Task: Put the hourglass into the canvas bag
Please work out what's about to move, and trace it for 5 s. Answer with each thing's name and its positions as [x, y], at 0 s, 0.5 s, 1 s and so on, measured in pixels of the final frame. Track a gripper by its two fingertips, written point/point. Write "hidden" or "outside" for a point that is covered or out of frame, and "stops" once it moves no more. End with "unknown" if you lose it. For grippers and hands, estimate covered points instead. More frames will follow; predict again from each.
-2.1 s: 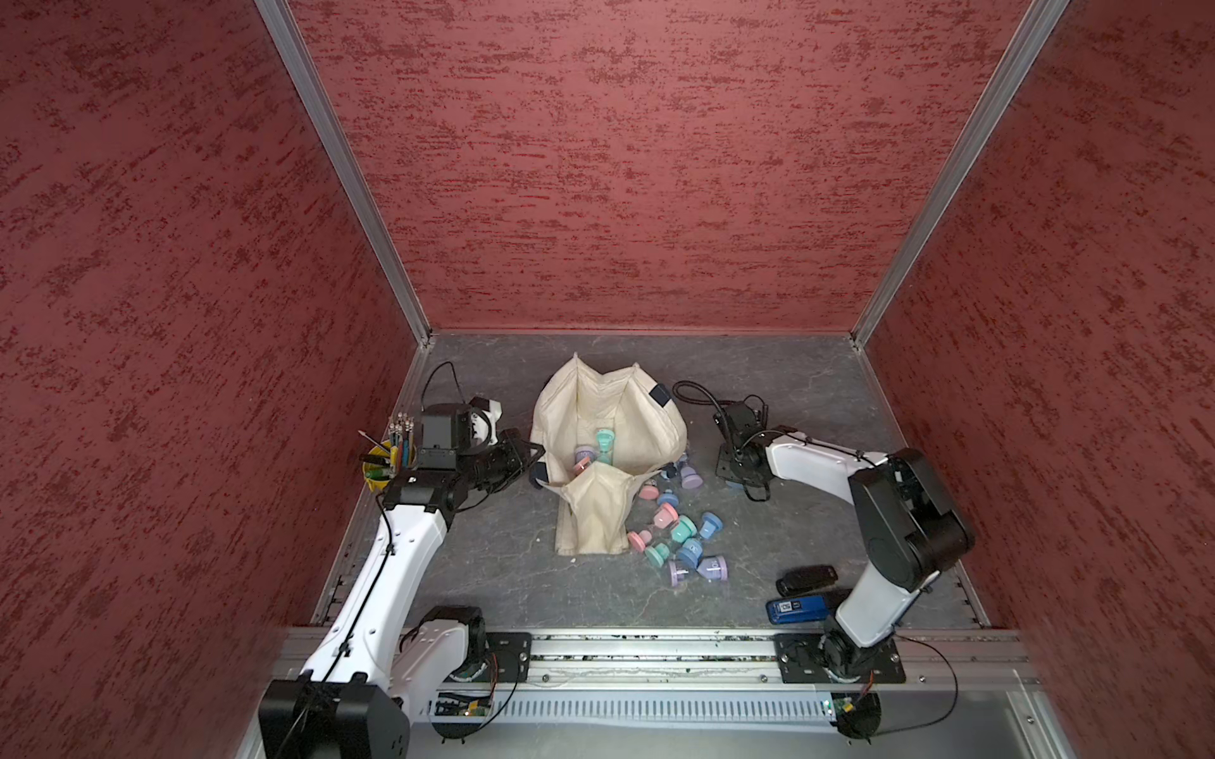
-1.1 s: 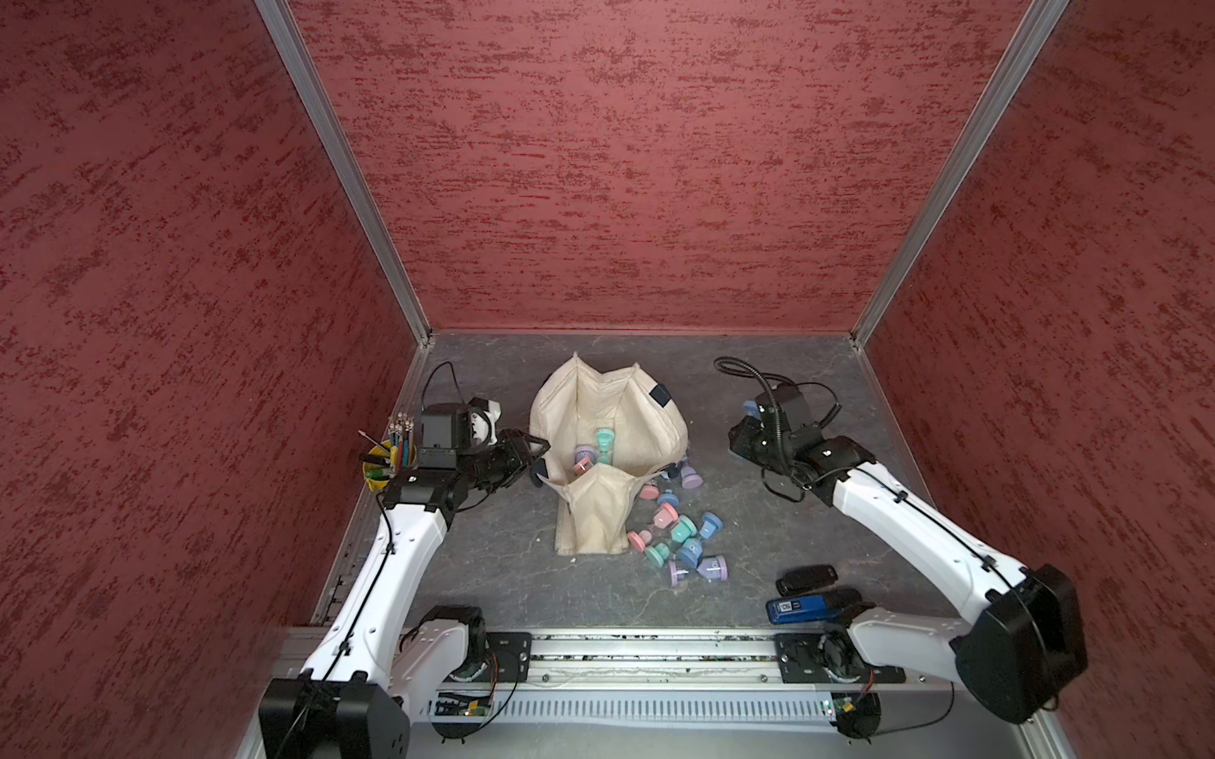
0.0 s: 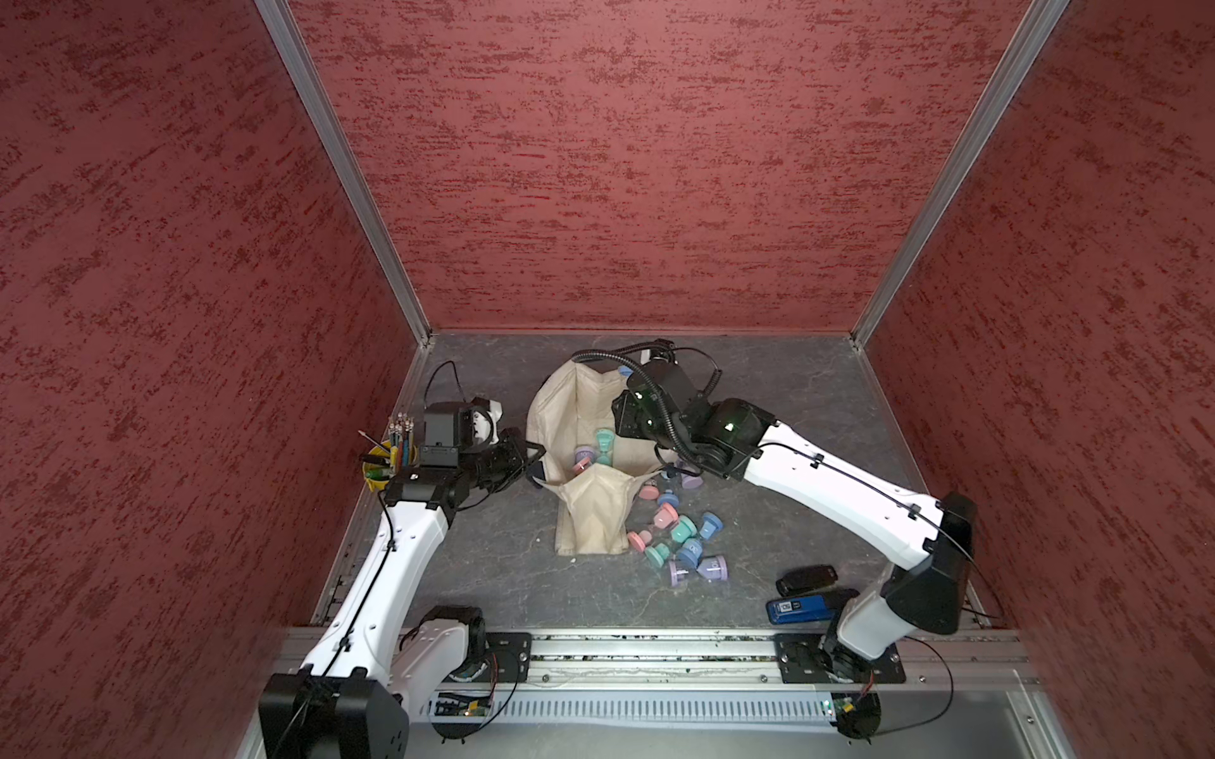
blue hourglass: [628, 393] hidden hidden hidden [589, 417] hidden hidden hidden [615, 454] stops
robot's right gripper: [615, 403]/[634, 406] [596, 423]/[614, 424] [587, 435]/[605, 435] [585, 436]/[603, 437] [580, 431]/[597, 432] [584, 443]/[601, 443] [586, 457]/[603, 457] [579, 442]/[608, 443] [649, 388]/[679, 396] [696, 441]/[722, 452] [681, 454]/[709, 464]

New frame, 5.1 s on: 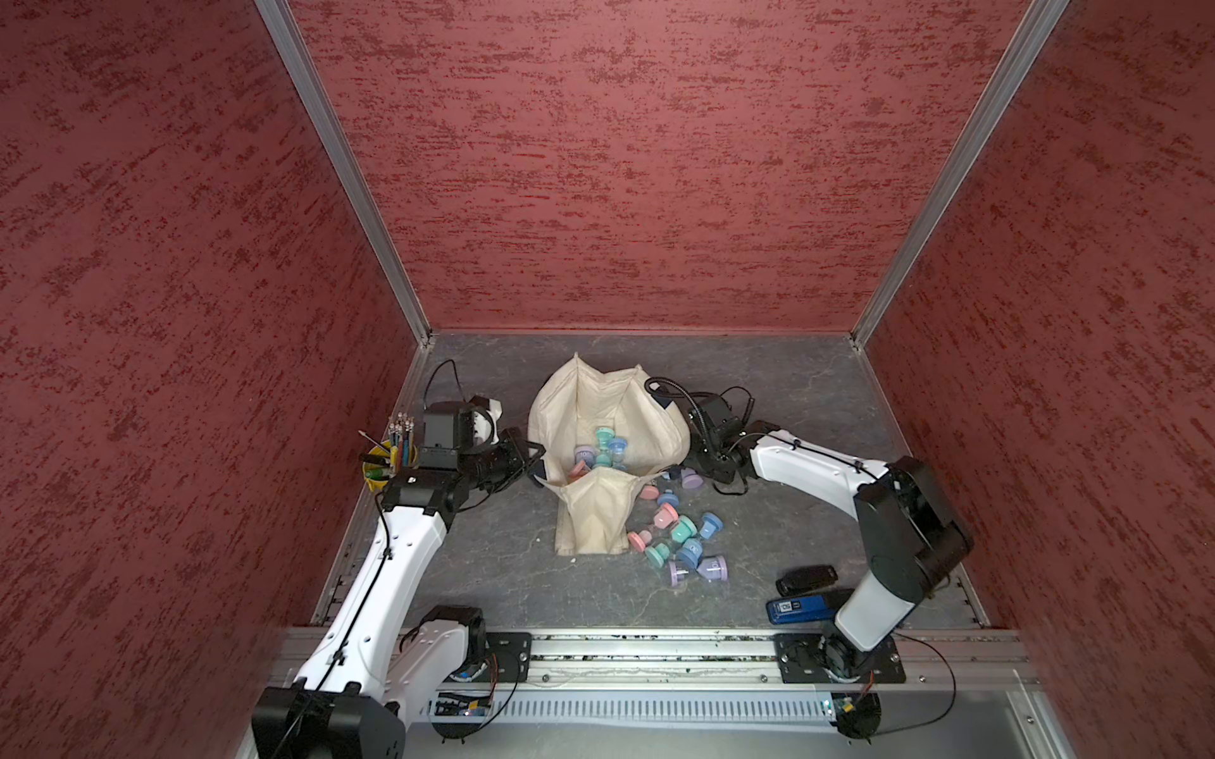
purple hourglass: [683, 467] [694, 462] [700, 458] [707, 456] [716, 452] [728, 449] [736, 437] [720, 397] [679, 396] [647, 392] [628, 403]
robot's right gripper: [680, 457]/[708, 466] [696, 468]/[717, 478] [695, 462]/[723, 474] [698, 458]/[730, 467] [707, 452]/[731, 458] [721, 465]/[736, 469] [730, 432]/[745, 440] [705, 393]/[721, 400] [664, 400]/[681, 405] [633, 397]/[651, 401] [615, 394]/[633, 396]

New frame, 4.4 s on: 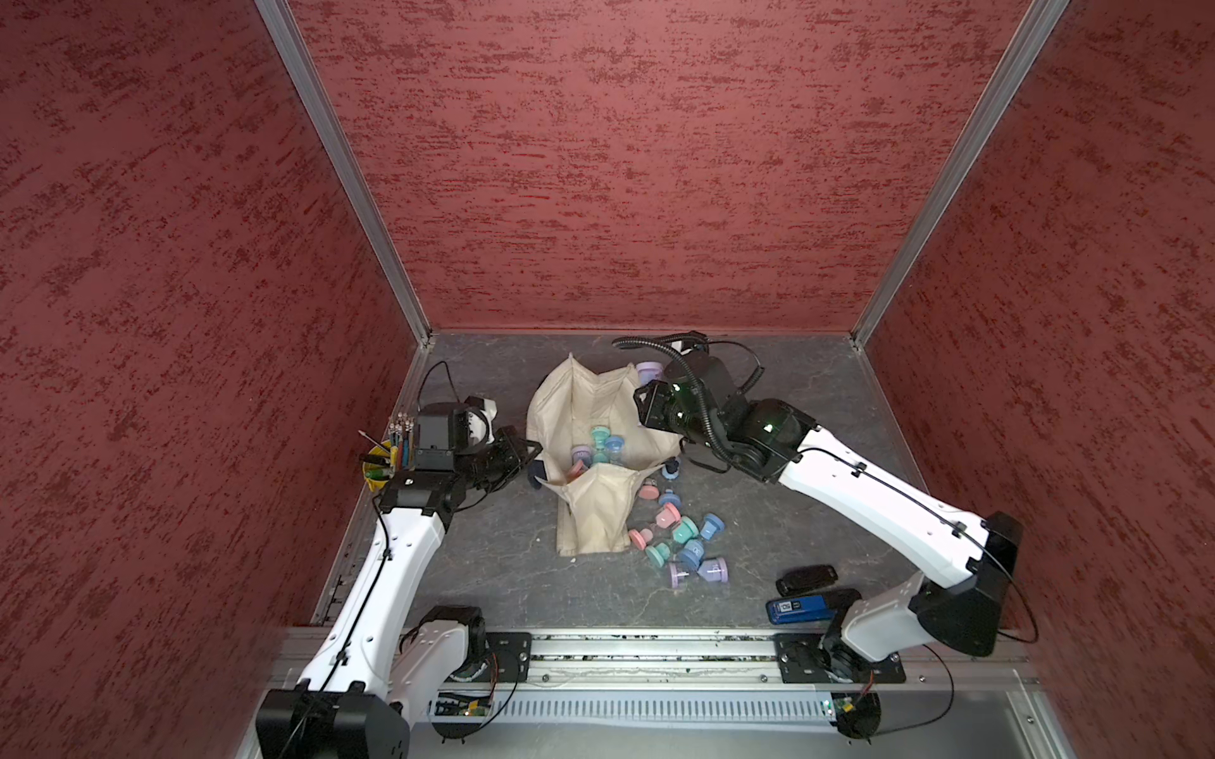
purple hourglass: [649, 391] [631, 401] [612, 412] [598, 421] [599, 440] [589, 444] [589, 448] stops
robot's right gripper: [635, 395]/[653, 398] [618, 395]/[636, 398] [588, 403]/[606, 404] [587, 429]/[604, 429] [591, 438]/[608, 438] [583, 445]/[599, 445] [579, 448]/[598, 448] [577, 436]/[609, 436] [640, 410]/[673, 416] [691, 476]/[719, 485] [694, 528]/[722, 540]

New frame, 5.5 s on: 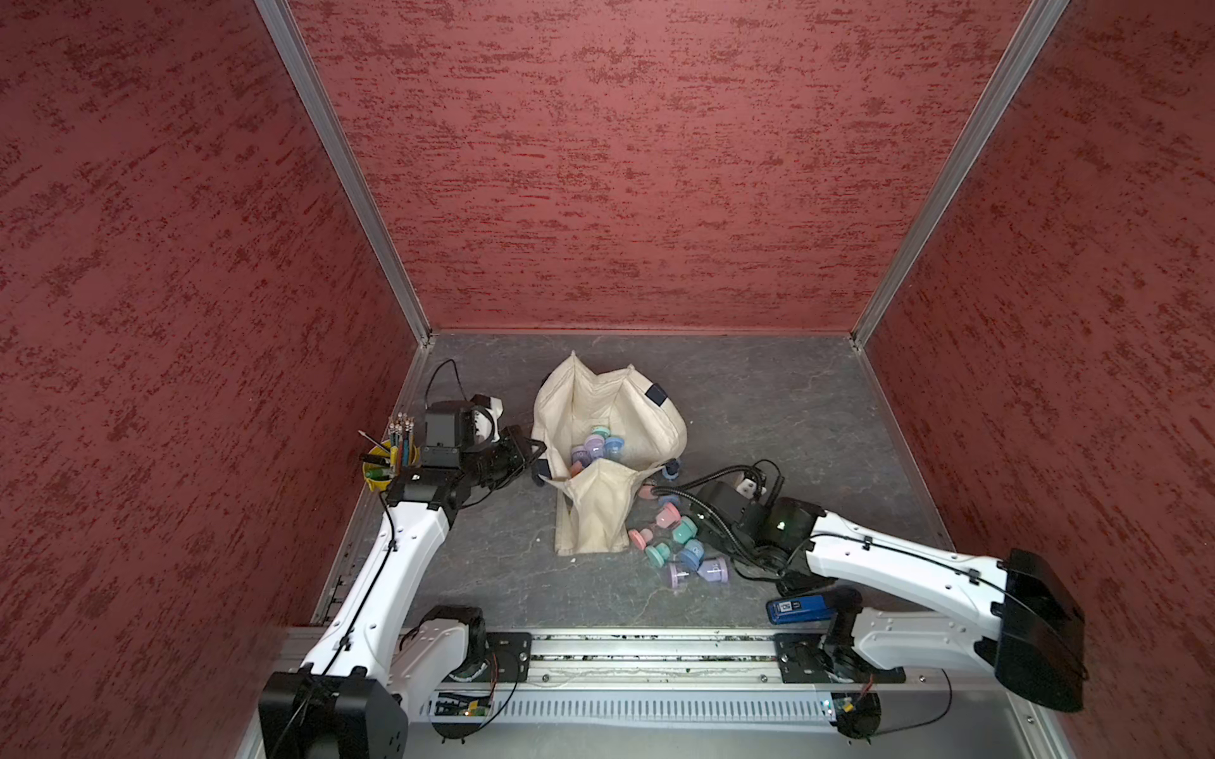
purple hourglass: [699, 571] [699, 571] [699, 571] [701, 570] [712, 558] [719, 526] [728, 518] [737, 510] [736, 472] [692, 427] [638, 414]
blue hourglass: [701, 541] [701, 541] [699, 542] [699, 542] [698, 530] [697, 501] stops
robot's right gripper: [701, 523]/[726, 536] [699, 524]/[724, 537] [690, 555]/[716, 568] [695, 564]/[717, 579] [712, 530]/[728, 543] [711, 502]/[737, 516] [720, 510]/[741, 520] [728, 503]/[746, 513] [737, 442]/[752, 453] [688, 399]/[705, 407] [620, 381]/[640, 384]

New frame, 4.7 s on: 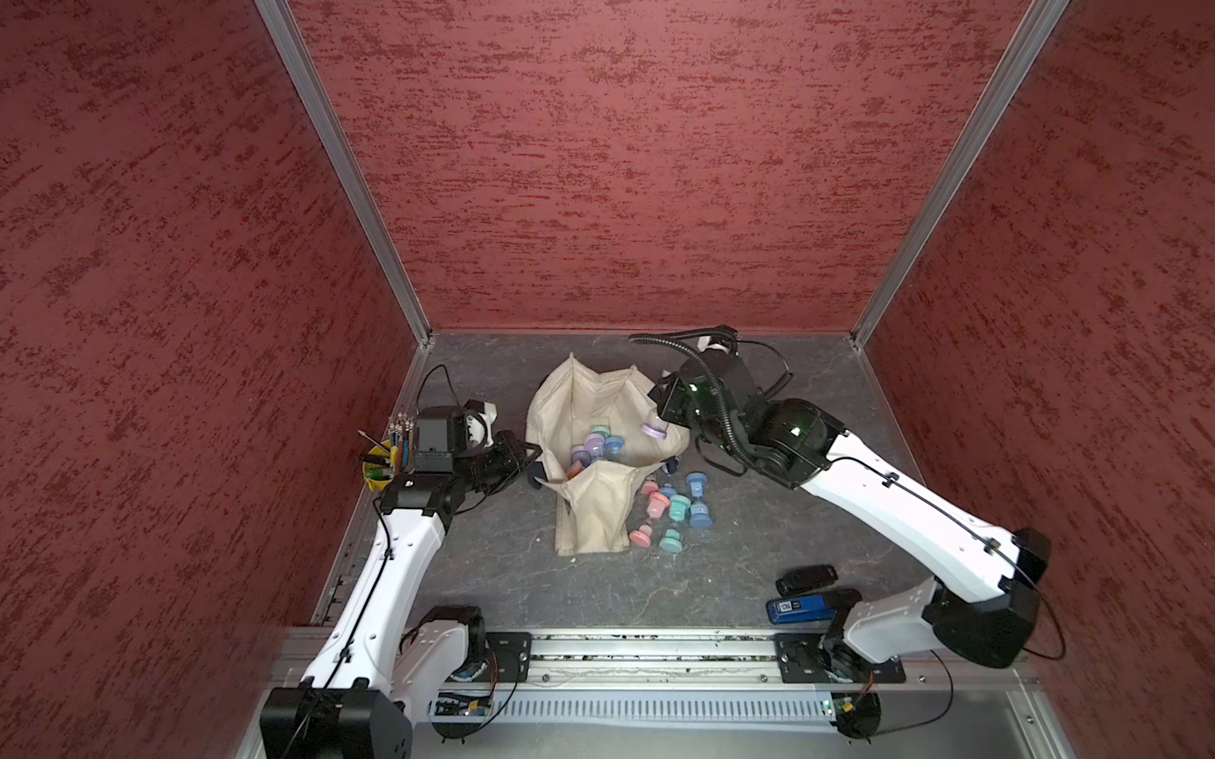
purple hourglass: [664, 412] [621, 416] [604, 428] [596, 438] hidden hidden [579, 454] stops
robot's right gripper: [658, 384]/[676, 390] [607, 386]/[626, 387] [588, 400]/[607, 399] [580, 440]/[597, 437] [576, 464]/[593, 460] [563, 448]/[581, 446] [561, 455]/[588, 452] [599, 396]/[635, 398] [708, 441]/[741, 452] [696, 489]/[727, 500] [690, 501]/[720, 511]

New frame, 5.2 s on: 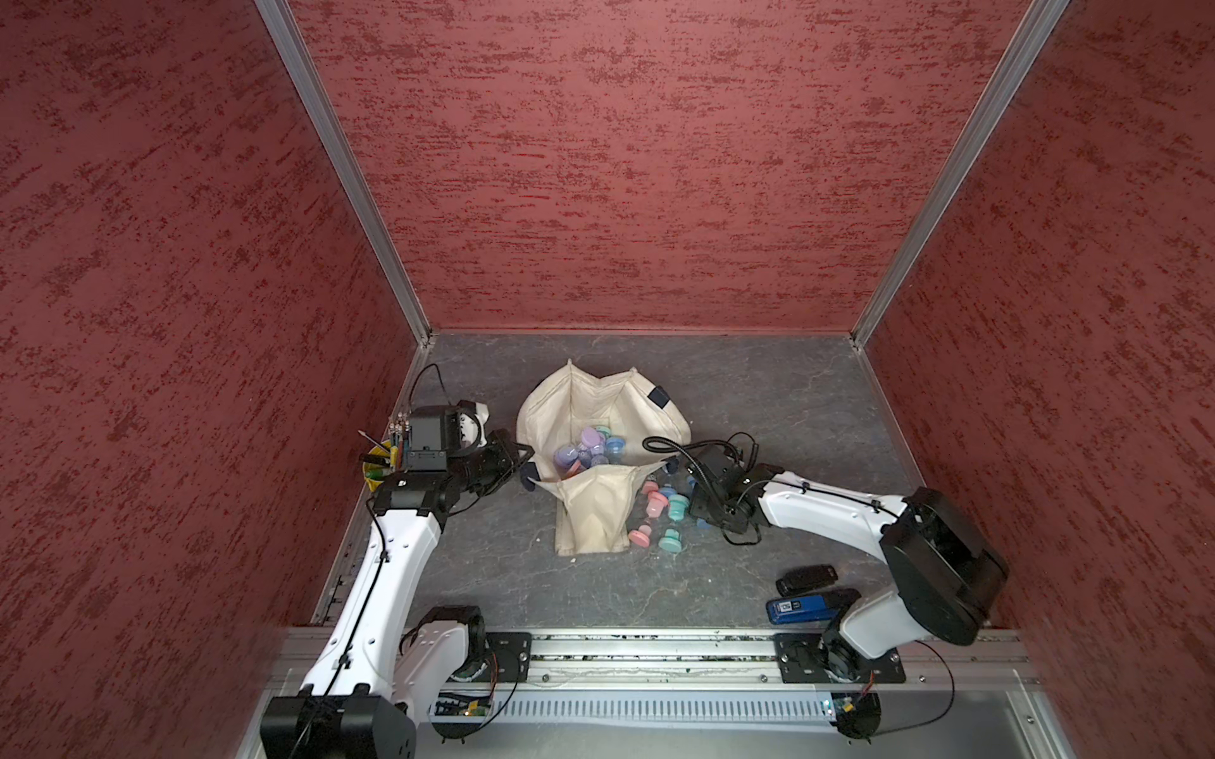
blue hourglass: [702, 503] [709, 503] [714, 502] [714, 498] [717, 499] [725, 449] [691, 415] [639, 414] [604, 424] [600, 443] [603, 450]
robot's right gripper: [694, 506]/[722, 516] [699, 504]/[726, 514] [706, 504]/[722, 510] [703, 501]/[720, 507] [707, 500]/[723, 507] [712, 448]/[727, 456] [671, 404]/[688, 409] [616, 402]/[634, 402] [591, 424]/[609, 422] [587, 440]/[604, 437] [587, 417]/[617, 414]

